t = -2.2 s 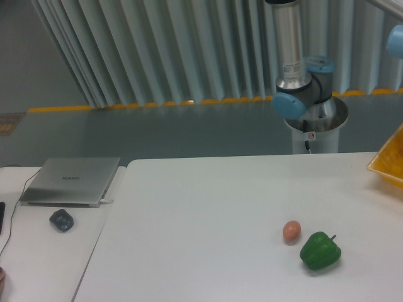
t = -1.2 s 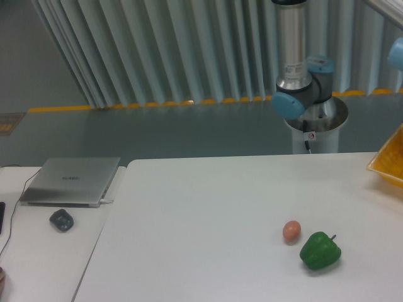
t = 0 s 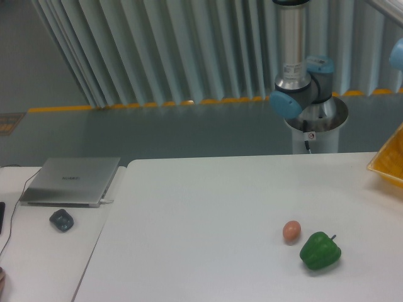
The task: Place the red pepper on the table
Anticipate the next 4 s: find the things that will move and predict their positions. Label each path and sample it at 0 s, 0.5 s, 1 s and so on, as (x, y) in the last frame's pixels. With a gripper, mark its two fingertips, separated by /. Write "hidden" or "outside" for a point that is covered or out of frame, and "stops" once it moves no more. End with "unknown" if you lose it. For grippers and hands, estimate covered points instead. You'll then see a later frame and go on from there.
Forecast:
red bell pepper: hidden (402, 142) (386, 157) (357, 185) (329, 213) (336, 219) stops
gripper: outside outside (395, 157)/(381, 148) (343, 202)/(331, 193) (333, 215)/(320, 206) (339, 218)/(314, 201) (337, 209)/(312, 191) (381, 198)/(365, 173) outside/(388, 170)

